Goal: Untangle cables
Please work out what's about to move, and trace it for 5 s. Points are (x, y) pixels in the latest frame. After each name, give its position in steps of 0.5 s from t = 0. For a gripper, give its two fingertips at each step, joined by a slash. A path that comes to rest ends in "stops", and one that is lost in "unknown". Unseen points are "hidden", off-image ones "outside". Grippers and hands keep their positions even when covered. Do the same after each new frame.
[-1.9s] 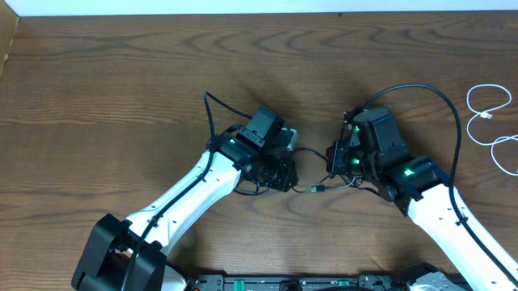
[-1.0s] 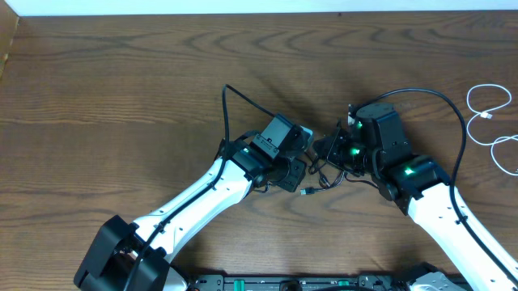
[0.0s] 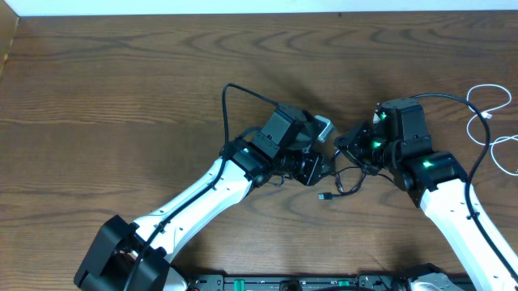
short black cable: (328, 174) (316, 176) (307, 167) (303, 143) (280, 123) (238, 128) (261, 142) (300, 154) (301, 159) stops
long black cable: (343, 175) (336, 186) (316, 171) (312, 151) (298, 131) (273, 136) (286, 147) (313, 158) (319, 169) (322, 176) (322, 176)
robot's left gripper: (325, 163)/(334, 169) (330, 165)/(331, 165) (312, 140)/(314, 141) (317, 125)/(318, 125) (262, 105)/(263, 105) (231, 98)/(232, 98) (274, 131)/(275, 131) (316, 144)/(317, 145) (317, 146)/(318, 147) (313, 149)/(314, 150) (318, 145)/(319, 145)
robot's right gripper: (336, 141)/(336, 141) (340, 153)/(347, 160) (320, 164)/(335, 162) (317, 169)/(325, 165) (361, 173)/(379, 176) (372, 166)/(407, 177) (305, 169)/(329, 153) (301, 172)/(309, 154) (304, 164)/(305, 164) (302, 175)/(309, 162) (301, 169)/(307, 155)

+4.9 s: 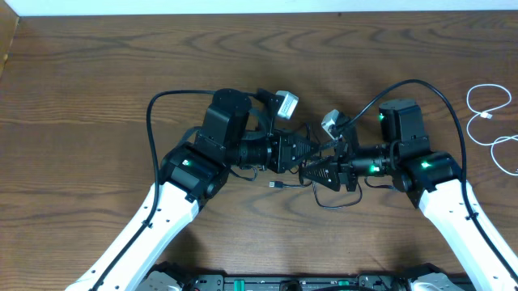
short black cable: (301, 162) (299, 160) (299, 162) (294, 162) (287, 161) (281, 162) (273, 170) stops
long black cable: (322, 176) (322, 175) (332, 192) (331, 170) (365, 146) (439, 127) (450, 166) (448, 177) (442, 178) (441, 192) (449, 192)
robot's left gripper: (317, 146)/(318, 147) (317, 140)/(318, 140) (309, 150)/(310, 150) (282, 163)/(284, 163) (218, 171)/(219, 171) (211, 169)/(213, 168) stops
robot's right gripper: (301, 171)/(307, 157) (301, 162)/(303, 155) (309, 163)/(309, 163) (364, 151)/(364, 151) (449, 87)/(449, 87) outside outside (462, 145)/(475, 153) (432, 169)/(450, 186) (437, 179)/(437, 179) (495, 114)/(495, 114)

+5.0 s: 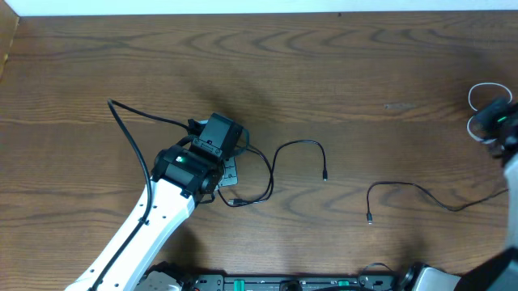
long black cable: (449, 192) (457, 171) (457, 171) (457, 171) (457, 173) (455, 174) (447, 154) (448, 110) (439, 129) stops
robot's right gripper: (495, 114)/(495, 114) (477, 118)/(499, 143) (410, 172)/(438, 202) (421, 180)/(435, 211) (432, 194)/(436, 205) (435, 202)/(435, 202) (436, 157)/(436, 157) outside (509, 98)/outside (427, 160)/(449, 172) (418, 158)/(433, 170)

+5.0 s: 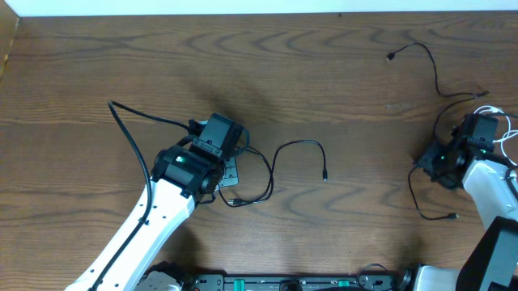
long black cable: (439, 129) (439, 129) (440, 132) (444, 136) (459, 121) (453, 135) (450, 139) stops
robot's right gripper: (418, 158)/(433, 170) (418, 157)/(428, 166) (422, 168)/(428, 172) (428, 177)/(428, 177) (472, 156)/(472, 156) outside (511, 158)/outside (471, 153)/(494, 174) (442, 167)/(465, 185) (428, 172)/(449, 187) (427, 179)/(441, 189)

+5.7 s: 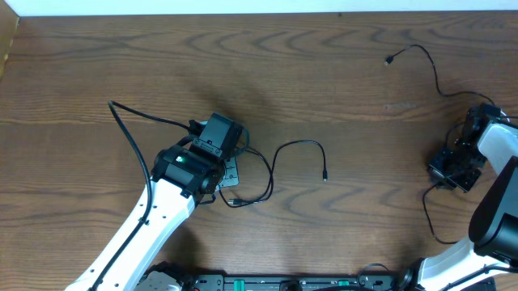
long black cable: (448, 139) (448, 139) (452, 131) (443, 141) (435, 151) (430, 158) (430, 158) (430, 158) (425, 158) (462, 115) (493, 137)
robot's right gripper: (434, 185)/(436, 187) (436, 187)/(436, 187) (450, 172)/(450, 172) (489, 158)/(489, 158) outside outside outside (470, 116)/(487, 126) (453, 156)/(453, 156) outside outside

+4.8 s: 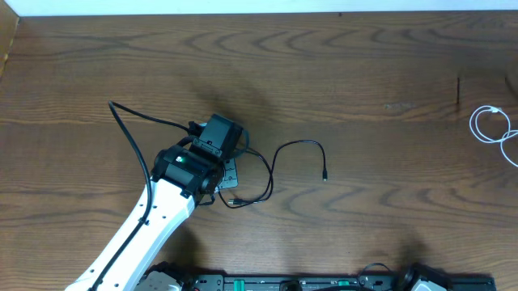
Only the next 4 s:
long black cable: (484, 89) (502, 186) hidden hidden (474, 168) (484, 192) (502, 231) (510, 176) (512, 152)
robot's right gripper: outside outside outside outside outside outside outside outside (484, 83)/(515, 109)

